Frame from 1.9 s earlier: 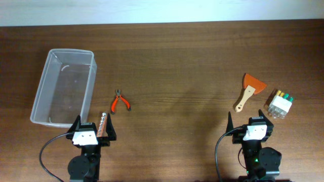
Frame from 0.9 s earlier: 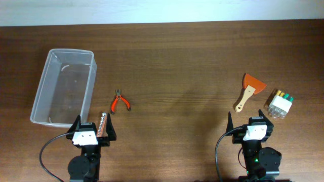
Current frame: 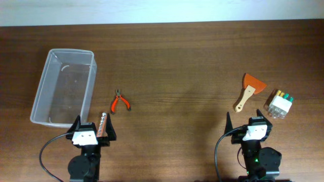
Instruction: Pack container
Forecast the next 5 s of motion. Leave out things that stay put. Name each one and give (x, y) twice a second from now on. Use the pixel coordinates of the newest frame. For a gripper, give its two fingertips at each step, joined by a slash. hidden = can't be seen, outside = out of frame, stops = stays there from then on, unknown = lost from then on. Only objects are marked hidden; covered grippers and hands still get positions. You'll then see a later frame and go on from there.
clear plastic container: (64, 87) (64, 87) (64, 87) (64, 87) (64, 87) (64, 87) (65, 85) (65, 84) (70, 80) (78, 66) (138, 65)
robot's left gripper: (80, 117)/(107, 115) (67, 113)/(95, 104) (62, 97)/(89, 85) (40, 124)/(52, 97) (55, 132)/(63, 109) (56, 134)/(63, 114) (58, 128)/(61, 121) (59, 124)/(60, 122) (62, 117)/(62, 117) (56, 102)/(57, 101) (99, 81)/(100, 80)
robot's right gripper: (228, 113)/(256, 110) (225, 110)/(249, 109) (224, 100)/(249, 98) (220, 98)/(245, 96) (220, 98)/(245, 95) (220, 97)/(245, 95) (220, 97)/(245, 95) (220, 97)/(245, 95) (220, 96)/(245, 93) (222, 94)/(248, 92) (255, 84)/(285, 92)

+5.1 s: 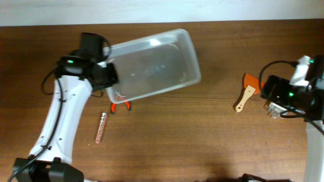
clear plastic container: (152, 66) (161, 85) (168, 89) (173, 90) (170, 89) (167, 89) stops
robot's left gripper: (109, 80)/(110, 80) (123, 91)/(123, 91) (127, 90)/(127, 90) (134, 96)/(135, 96) (128, 95)/(129, 95) (121, 96)/(132, 95) (120, 81)/(134, 81) (75, 70)/(94, 66) (61, 72)/(82, 67) (69, 74)/(90, 71) (67, 75)/(91, 71)
robot's right gripper: (264, 86)/(293, 96) (271, 88)/(300, 100) (270, 88)/(298, 100) (270, 88)/(298, 100) (270, 88)/(298, 100) (270, 88)/(298, 100) (270, 88)/(298, 100) (265, 104)/(294, 116) (271, 126)/(297, 150) (257, 94)/(280, 111) (233, 94)/(255, 105)

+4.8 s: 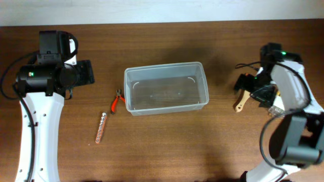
orange scraper with wooden handle: (250, 91) (250, 91) (250, 91) (250, 91) (250, 91) (252, 92) (254, 94) (254, 85) (236, 85) (227, 85) (227, 85)
robot's left gripper: (68, 75)/(90, 71) (67, 75)/(91, 71) (67, 75)/(91, 71) (67, 76)/(92, 73) (67, 76)/(92, 73) (67, 76)/(92, 73) (67, 76)/(92, 73) (42, 79)/(67, 71) (32, 83)/(56, 71) stops
robot's right gripper: (235, 94)/(257, 105) (234, 94)/(256, 104) (238, 98)/(259, 110) (236, 99)/(256, 111) (237, 100)/(256, 112) (241, 105)/(251, 111) (246, 108)/(246, 109) (250, 99)/(251, 100) (221, 55)/(221, 55) (219, 55)/(219, 55) (214, 51)/(231, 56)

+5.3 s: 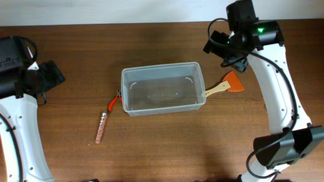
orange scraper with wooden handle: (227, 85) (227, 85) (227, 85) (227, 86) (227, 86) (227, 86) (227, 86) (229, 84) (222, 56) (199, 44) (167, 74)
robot's right gripper: (209, 50)/(232, 64) (214, 63)/(228, 82) (208, 75)/(221, 93) (206, 83)/(218, 99) (208, 88)/(215, 97) (212, 94)/(212, 95) (212, 94)/(212, 95) (214, 95)/(215, 96) (228, 64)/(230, 65) (198, 68)/(199, 67) (177, 86)/(177, 84)

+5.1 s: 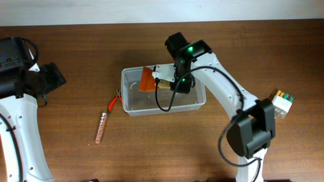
orange scraper with wooden handle: (158, 82) (163, 92) (165, 96) stops
robot's left gripper: (36, 89)/(59, 76) (36, 90)/(59, 77) (36, 88)/(60, 78) (58, 79)/(84, 77) (67, 76)/(94, 77) (67, 78)/(95, 79) stops
robot's right gripper: (175, 89)/(176, 87) (177, 99)/(179, 91) (176, 92)/(185, 73) (278, 56)/(312, 64) (296, 79)/(318, 96) (278, 98)/(298, 113) (277, 98)/(296, 113) (268, 97)/(288, 109) (267, 97)/(286, 109) (270, 101)/(284, 109) (271, 102)/(283, 109)

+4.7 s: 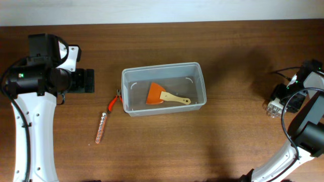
clear pack of coloured pieces: (278, 104) (279, 104) (278, 106) (279, 65) (228, 74) (176, 84) (177, 93) (178, 92) stops
robot's left gripper: (67, 80)/(95, 80) (67, 80)/(95, 80) (67, 80)/(94, 80) (67, 80)/(94, 80) (67, 80)/(94, 80) (67, 80)/(94, 80) (67, 80)/(94, 80) (66, 80)/(95, 81) (81, 100)/(108, 103) (90, 125)/(114, 127) (92, 125)/(114, 127)
robot's right gripper: (270, 101)/(284, 109) (275, 103)/(280, 106) (273, 105)/(279, 109) (271, 61)/(280, 62) (188, 72)/(192, 63) (174, 88)/(175, 80) (173, 101)/(177, 81) (180, 78)/(192, 55) (266, 45)/(303, 37) (262, 44)/(295, 39) (261, 45)/(293, 41)

